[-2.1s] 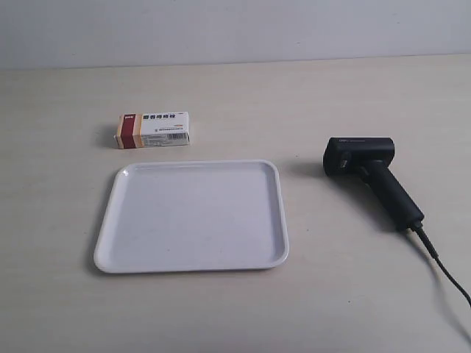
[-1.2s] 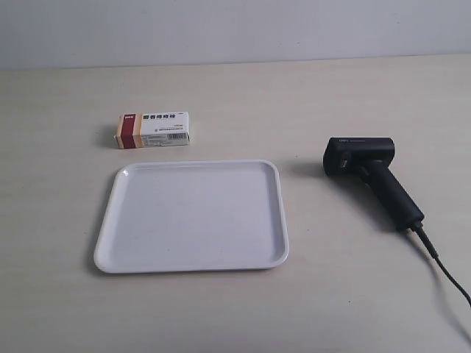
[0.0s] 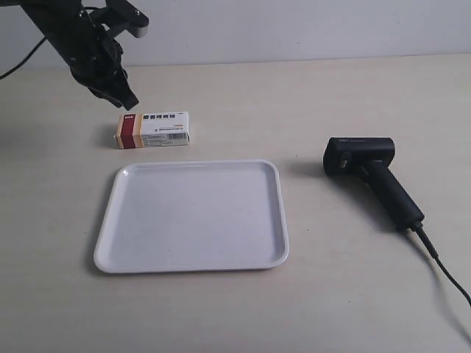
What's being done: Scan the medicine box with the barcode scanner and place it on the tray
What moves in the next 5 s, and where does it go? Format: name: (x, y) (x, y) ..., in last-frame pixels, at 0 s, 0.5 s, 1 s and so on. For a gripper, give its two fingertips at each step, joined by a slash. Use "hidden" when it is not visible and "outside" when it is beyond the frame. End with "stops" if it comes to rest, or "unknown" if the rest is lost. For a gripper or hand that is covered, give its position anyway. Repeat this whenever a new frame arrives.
white and red medicine box: (152, 130) (152, 130) (152, 130) (152, 129) (160, 138) (173, 154) (184, 167) (186, 165) (188, 163) (188, 173) (188, 181)
black corded barcode scanner: (374, 178) (374, 178) (374, 178) (374, 178) (374, 178) (374, 178) (374, 178) (375, 176) (377, 175) (380, 179) (378, 189)
robot's left gripper: (120, 99)/(124, 104) (148, 97)/(163, 134) (159, 103)/(169, 137) (157, 114)/(164, 150) (151, 110)/(157, 134) (190, 92)/(187, 125) (182, 146)/(182, 186) (185, 143)/(186, 183) (187, 150)/(188, 189) (190, 164)/(186, 202) (189, 166)/(186, 204)
robot's right gripper: outside outside outside outside outside outside (379, 165)/(437, 170) (341, 171)/(397, 167) (354, 174)/(390, 171) (354, 169)/(392, 162) (351, 187)/(390, 178)

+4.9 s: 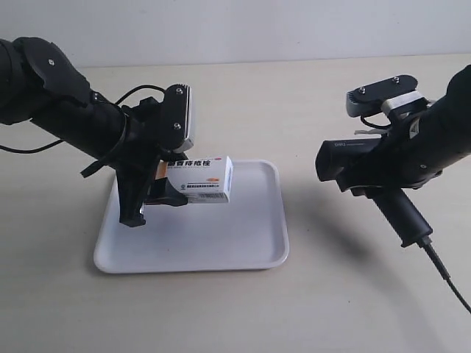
white and red medicine box: (188, 181) (187, 184) (189, 192) (192, 200) (190, 205) stops
black corded barcode scanner: (374, 186) (381, 194) (370, 194) stops
robot's left gripper: (190, 167)/(186, 204) (189, 170)/(186, 207) (191, 180)/(190, 216) (193, 187)/(196, 232) (182, 67)/(192, 83) (61, 137)/(64, 139) (19, 201)/(22, 203) outside outside outside outside
robot's right gripper: (346, 185)/(384, 175) (355, 192)/(395, 183) (342, 196)/(379, 189) (330, 197)/(380, 193) (436, 38)/(446, 39) outside outside outside outside outside outside

